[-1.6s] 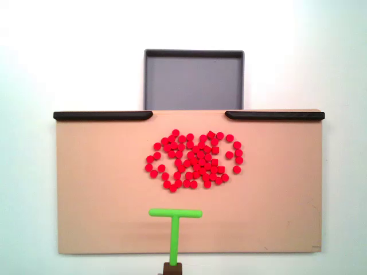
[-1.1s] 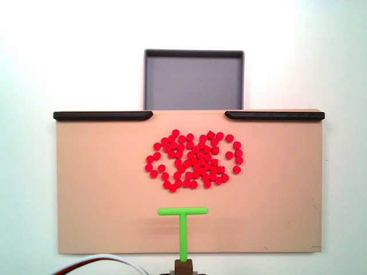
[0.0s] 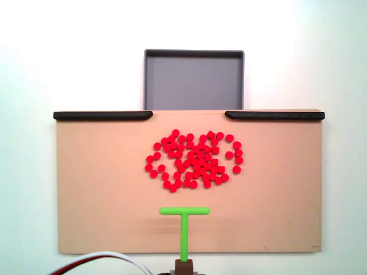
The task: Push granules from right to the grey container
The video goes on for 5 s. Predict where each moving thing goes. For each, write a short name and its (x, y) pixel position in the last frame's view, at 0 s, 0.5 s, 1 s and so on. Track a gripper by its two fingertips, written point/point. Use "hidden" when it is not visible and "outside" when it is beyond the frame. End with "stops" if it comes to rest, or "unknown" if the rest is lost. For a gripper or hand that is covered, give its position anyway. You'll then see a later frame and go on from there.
green T-shaped pusher: (184, 239) (183, 239) (182, 239) (192, 239) (242, 241) (265, 227) (278, 223) (281, 203) (283, 186) (279, 180) (278, 171)
black robot gripper: (174, 272)/(194, 272) (174, 272)/(195, 272) (175, 273)/(195, 272) (187, 273)/(208, 271) (249, 274)/(268, 269) (279, 255)/(295, 240) (298, 243)/(306, 225) (300, 223)/(310, 203) (302, 206)/(313, 184) (299, 198)/(309, 178) (298, 189)/(307, 169)

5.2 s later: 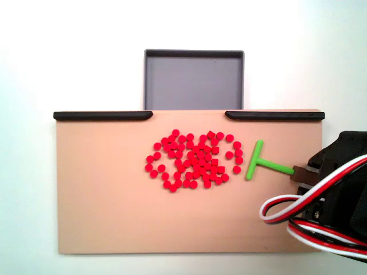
green T-shaped pusher: (279, 168) (277, 166) (274, 165) (270, 164) (266, 164) (262, 162) (257, 161) (257, 161) (257, 161) (255, 161) (252, 160)
black robot gripper: (299, 186)/(308, 166) (297, 184)/(306, 163) (294, 183)/(303, 162) (290, 182)/(299, 162) (286, 181)/(295, 160) (282, 179)/(290, 158) (278, 178)/(284, 157) (278, 178)/(284, 157) (278, 178)/(284, 157) (275, 177)/(282, 156) (273, 176)/(279, 155)

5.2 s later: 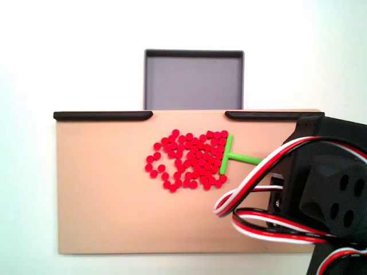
green T-shaped pusher: (251, 160) (251, 160) (251, 160) (249, 156) (247, 153) (247, 152) (242, 151) (240, 151) (241, 150) (249, 148) (244, 168)
black robot gripper: (272, 175)/(278, 155) (272, 175)/(278, 155) (271, 175)/(278, 155) (270, 171)/(276, 151) (269, 167)/(275, 147) (268, 167)/(274, 146) (264, 165)/(269, 145) (262, 165)/(267, 145) (263, 165)/(268, 145) (271, 164)/(276, 143) (256, 199)/(273, 183)

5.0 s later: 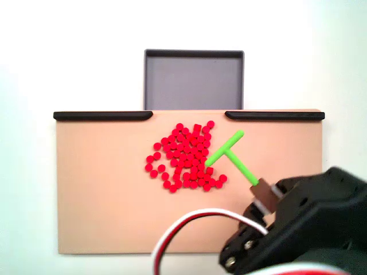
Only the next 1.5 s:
green T-shaped pusher: (244, 170) (194, 221) (184, 231) (165, 234)
black robot gripper: (255, 202)/(273, 186) (185, 253)/(207, 251) (171, 262)/(193, 263) (153, 265)/(175, 266)

